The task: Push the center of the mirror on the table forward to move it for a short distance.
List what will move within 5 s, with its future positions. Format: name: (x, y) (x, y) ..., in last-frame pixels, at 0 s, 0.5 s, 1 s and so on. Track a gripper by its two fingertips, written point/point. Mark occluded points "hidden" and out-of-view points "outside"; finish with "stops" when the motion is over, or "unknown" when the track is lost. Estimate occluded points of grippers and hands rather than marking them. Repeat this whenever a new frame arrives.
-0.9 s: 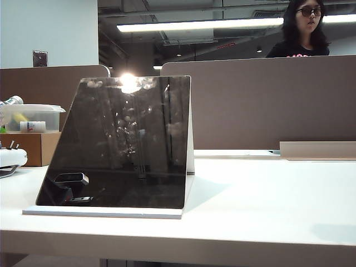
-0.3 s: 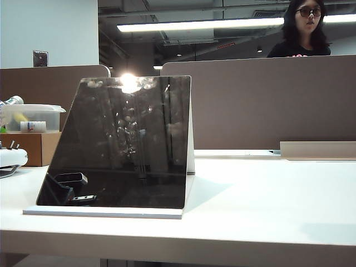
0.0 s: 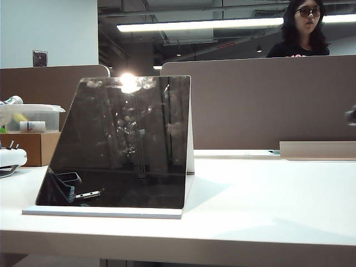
rectangular mirror with white stand: (120, 147) (120, 147) (120, 147) (121, 147) (133, 142) (162, 136) (168, 134) stops
robot's left gripper: outside (3, 4)/(3, 4) (87, 70)/(87, 70) (123, 114)/(123, 114) (126, 134)/(126, 134) (162, 134)/(162, 134) (171, 128)/(171, 128) (182, 98)/(182, 98) outside outside outside
robot's right gripper: (354, 120)/(354, 120) (309, 121)/(309, 121) (309, 122)/(309, 122) (310, 125)/(310, 125) (338, 128)/(338, 128) outside outside outside outside outside outside

